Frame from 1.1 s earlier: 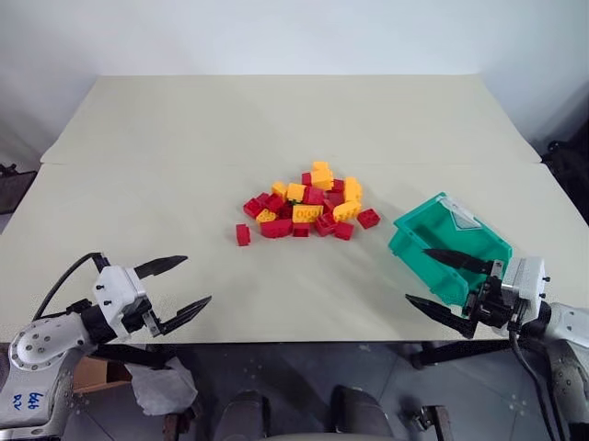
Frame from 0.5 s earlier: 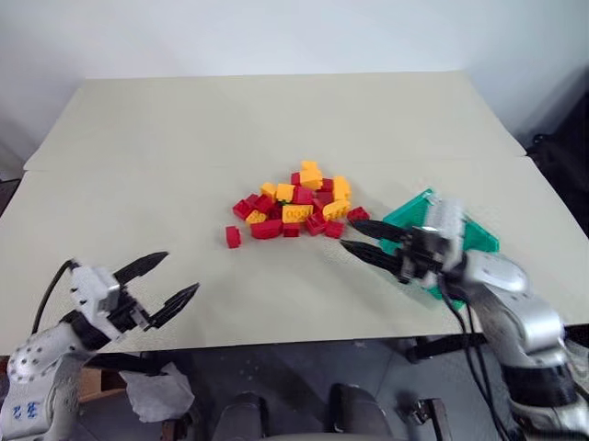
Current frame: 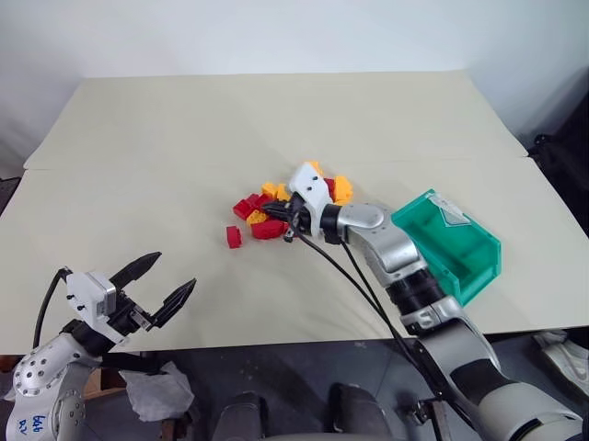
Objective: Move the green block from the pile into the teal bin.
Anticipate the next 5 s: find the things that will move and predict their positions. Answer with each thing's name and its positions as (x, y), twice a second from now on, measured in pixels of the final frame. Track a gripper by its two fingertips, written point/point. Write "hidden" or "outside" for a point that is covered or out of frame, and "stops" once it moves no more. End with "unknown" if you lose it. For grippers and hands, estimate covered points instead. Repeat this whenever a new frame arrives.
green block: hidden (283, 193) (277, 192) hidden (277, 192) (276, 191) (304, 192) (380, 195) (440, 208) (437, 247) (437, 243)
small yellow block: (285, 192) (293, 176) hidden (287, 179) (284, 179) (283, 181) (286, 181) (292, 183) (297, 184) stops
left gripper: (162, 253)/(196, 278) (176, 237)/(211, 266) (178, 232)/(213, 262) (174, 232)/(210, 261) (174, 231)/(210, 260) (176, 229)/(213, 259) (193, 231)/(226, 263) (236, 236)/(259, 276) (269, 239)/(285, 284) (254, 232)/(270, 275) (198, 250)/(219, 288)
right gripper: (262, 205)/(261, 209) (291, 179)/(291, 186) (264, 197)/(261, 202) (273, 198)/(260, 211) (282, 186)/(264, 207) (280, 184)/(265, 202) (312, 184)/(299, 198) (391, 188)/(379, 204) (457, 192)/(442, 214) (450, 203)/(430, 241) (376, 243)/(366, 292)

